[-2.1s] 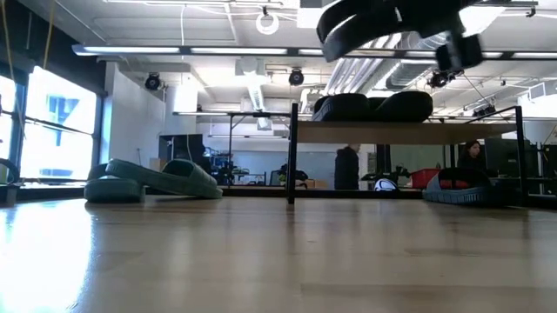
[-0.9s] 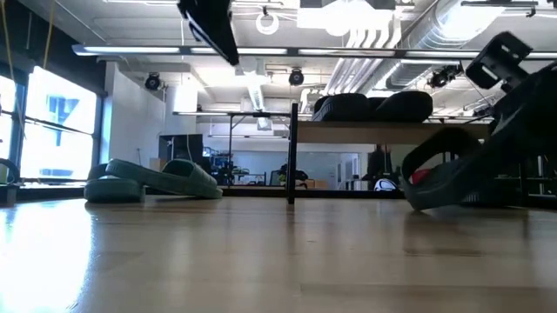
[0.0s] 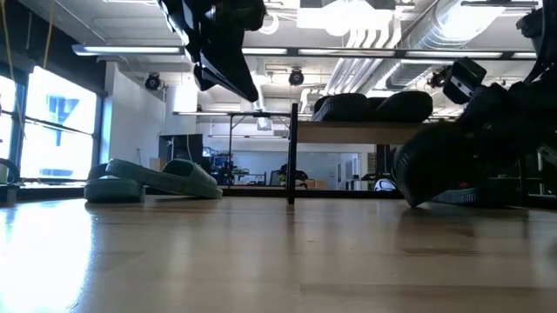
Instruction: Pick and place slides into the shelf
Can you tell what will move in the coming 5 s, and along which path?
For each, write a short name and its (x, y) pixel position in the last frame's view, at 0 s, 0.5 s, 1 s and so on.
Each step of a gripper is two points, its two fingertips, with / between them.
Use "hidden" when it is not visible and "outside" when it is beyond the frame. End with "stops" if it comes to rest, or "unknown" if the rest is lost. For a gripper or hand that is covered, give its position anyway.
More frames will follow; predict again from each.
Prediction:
black slide sandal: (440, 163) (423, 135) (422, 136) (425, 135) (428, 131) (428, 125) (427, 120) (426, 117) (424, 115) (419, 119) (409, 142)
robot's left gripper: (258, 99)/(258, 99) (260, 98)/(260, 98) (274, 86)/(274, 86) (359, 69)/(362, 50) (379, 122)/(384, 98) (391, 140)/(402, 107) (405, 137)/(416, 100) (425, 141)/(436, 104) (426, 125)/(429, 115) (423, 127)/(425, 118) (409, 154)/(412, 146)
robot's right gripper: (444, 149)/(449, 153) (416, 109)/(417, 113) (430, 125)/(434, 129) (437, 129)/(440, 134) (461, 115)/(464, 121) (452, 113)/(455, 119) (451, 109)/(454, 115) (449, 112)/(452, 118) (450, 113)/(453, 119) (468, 85)/(491, 115) outside

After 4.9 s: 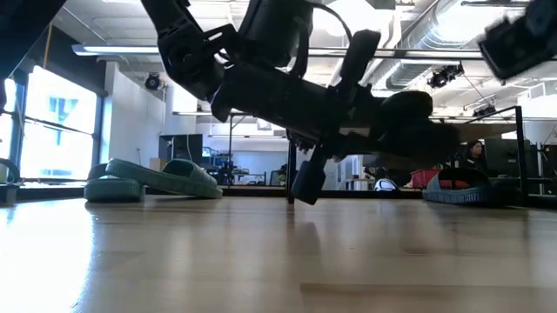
black slide sandal: (408, 138) (413, 155) (435, 166) (455, 179) (470, 182) (457, 183) (443, 182) (439, 182) (435, 182) (430, 182) (426, 182)
robot's left gripper: (411, 150)/(414, 142) (411, 166)/(416, 159) (426, 189)/(431, 182) (459, 185)/(464, 178) (473, 192)/(479, 185) (444, 189)/(448, 184) (426, 187)/(429, 182) (431, 181)/(434, 177) (430, 187)/(438, 176) (432, 179)/(441, 165) (426, 182)/(442, 161)

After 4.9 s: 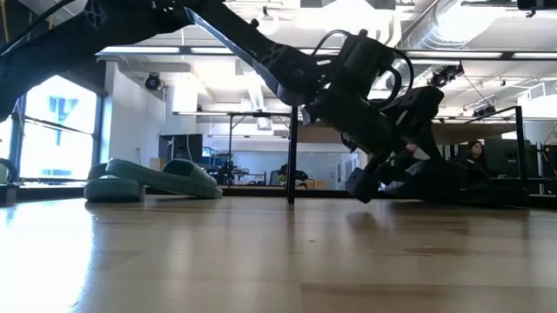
robot's left gripper: (426, 181)/(441, 161) (425, 185)/(451, 157) (427, 192)/(461, 160) (431, 202)/(469, 176) (431, 217)/(465, 197) (446, 211)/(452, 209) (437, 196)/(437, 196) (448, 207)/(448, 207) (437, 196)/(437, 196) (452, 197)/(452, 197) (482, 181)/(482, 181)
robot's right gripper: outside outside (521, 1)/(521, 1) (532, 5)/(532, 5) (530, 38)/(530, 38) (504, 40)/(504, 40) (506, 41)/(506, 41) stops

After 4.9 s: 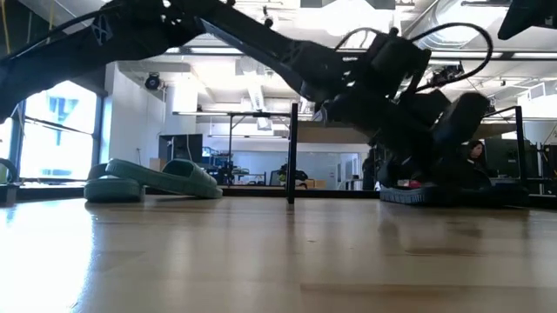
robot's left gripper: (479, 185)/(479, 185) (425, 146)/(425, 146) (311, 100)/(311, 100) (282, 96)/(282, 96) outside outside outside (204, 86)/(204, 86) (177, 141)/(177, 141) (187, 149)/(183, 152) (193, 161)/(183, 170)
robot's right gripper: (510, 42)/(510, 42) (515, 46)/(515, 46) (535, 50)/(535, 50) outside (536, 44)/(536, 44) (518, 43)/(518, 43) (511, 40)/(511, 41) (498, 35)/(498, 35) (490, 33)/(491, 33) stops

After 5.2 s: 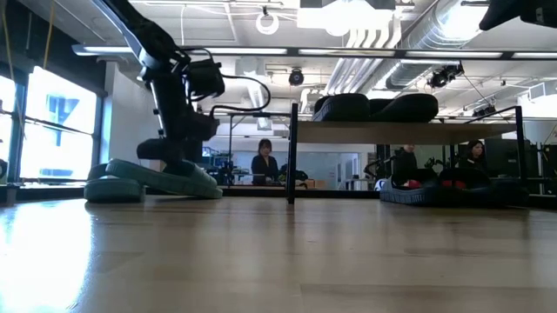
green slide sandal: (167, 179) (167, 177) (193, 122) (214, 84) (234, 47) (251, 17) (253, 18) (259, 18) (266, 18) (271, 21) (267, 25)
robot's left gripper: (195, 168)/(185, 176) (187, 168)/(186, 169) (201, 120)/(201, 120) (229, 26)/(229, 26) (232, 17)/(232, 17) (237, 11)/(237, 11) (241, 12)/(241, 12) (249, 14)/(249, 14) (252, 17)/(253, 17) (244, 12)/(253, 20) outside
robot's right gripper: (489, 32)/(489, 32) (486, 32)/(486, 32) (482, 22)/(482, 23) outside (307, 33)/(307, 34) (263, 11)/(274, 34) outside/(272, 25) (264, 11)/(271, 35) (269, 28)/(270, 32) (271, 30)/(273, 34) (273, 18)/(274, 23)

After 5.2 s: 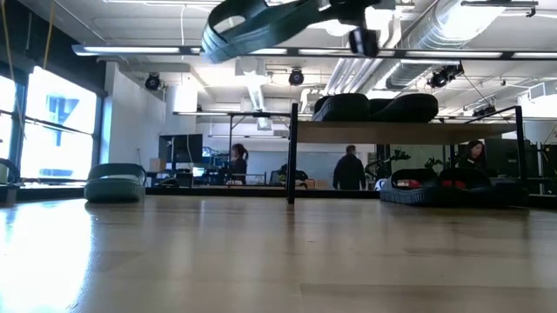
green slide sandal: (265, 26) (344, 51) (396, 105) (394, 140) (385, 166) (379, 176) (375, 181) stops
robot's left gripper: outside outside outside outside (205, 73)/(214, 71) (219, 125)/(226, 121) (239, 141)/(248, 135) (246, 140)/(255, 133) (248, 149)/(257, 144) (250, 163)/(260, 159) (280, 165)/(288, 158)
robot's right gripper: (300, 14)/(301, 20) outside (483, 65)/(489, 73) (445, 111)/(449, 117) (419, 155)/(423, 160) (398, 172)/(401, 176) (396, 188)/(399, 192) (386, 182)/(389, 185) (387, 182)/(393, 190) (382, 172)/(390, 183) (382, 175)/(396, 195)

